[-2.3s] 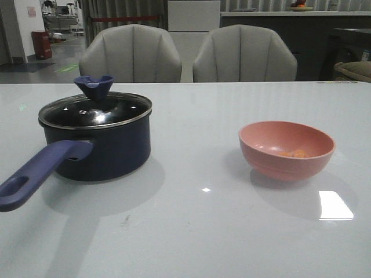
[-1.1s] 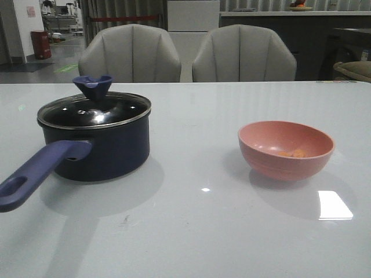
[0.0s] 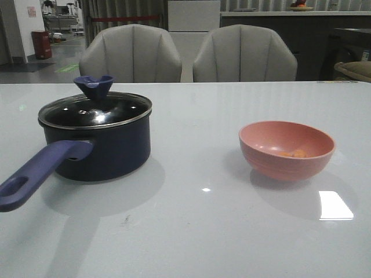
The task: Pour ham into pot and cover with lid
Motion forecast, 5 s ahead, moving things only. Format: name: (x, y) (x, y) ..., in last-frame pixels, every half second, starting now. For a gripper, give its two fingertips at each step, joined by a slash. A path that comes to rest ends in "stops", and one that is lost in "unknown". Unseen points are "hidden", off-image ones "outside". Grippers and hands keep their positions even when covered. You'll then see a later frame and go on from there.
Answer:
glass lid with blue knob: (95, 107) (95, 107) (95, 107) (95, 107) (95, 107) (95, 107) (95, 107) (95, 105) (74, 72) hidden hidden
left gripper: outside outside outside (12, 35)/(46, 32) (62, 59)/(113, 56) (66, 79)/(118, 77) (73, 95)/(122, 93) (76, 94)/(122, 92) (55, 59)/(103, 59) outside outside

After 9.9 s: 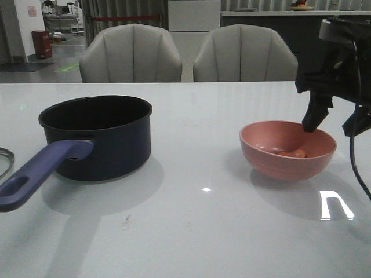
pink bowl: (287, 150) (284, 136) (205, 71) (111, 40) (85, 38) (72, 39) (77, 42) (80, 31) (86, 19) (177, 30) (272, 74)
orange ham slices: (292, 156) (281, 143) (258, 99) hidden (87, 61) (79, 76) (86, 94) hidden hidden hidden hidden
right gripper: (307, 130)/(347, 134) (310, 137)/(325, 139) (233, 70)/(247, 70) (141, 36)/(155, 36) (108, 38)/(121, 41) (82, 54)/(95, 58) (83, 60)/(94, 64) (85, 35)/(97, 36) (87, 10)/(100, 9) (238, 35)/(253, 34) (293, 67)/(309, 67)

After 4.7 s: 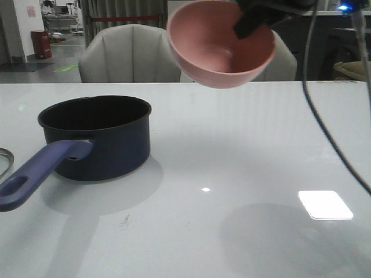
pink bowl: (221, 44) (313, 98) (300, 134) (295, 149) stops
right gripper: (238, 35)/(253, 34) (336, 94)/(355, 94) (321, 133)/(341, 132) (322, 90)/(348, 95) outside outside outside outside outside outside outside

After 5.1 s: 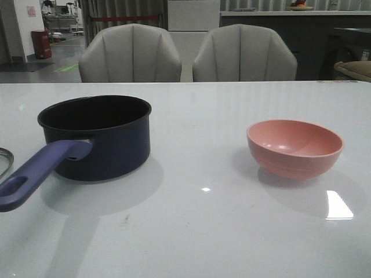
glass lid with blue knob: (3, 162) (3, 162) (2, 161) (2, 161) (3, 112) (33, 63) (88, 85) (92, 99) (90, 98) stops
left gripper: outside outside outside outside outside (14, 50)/(53, 53) (66, 73)/(110, 76) (71, 89)/(114, 91) (69, 87)/(112, 90) stops

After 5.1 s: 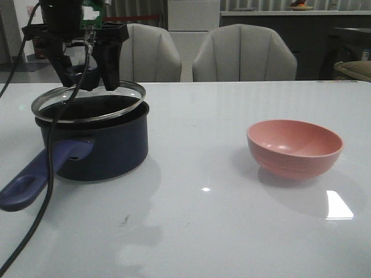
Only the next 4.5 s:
glass lid with blue knob: (88, 98) (93, 107) stops
left gripper: (68, 86)/(112, 90) (73, 95)/(122, 98) (69, 81)/(122, 84) (5, 5)/(69, 6) outside outside outside outside outside outside

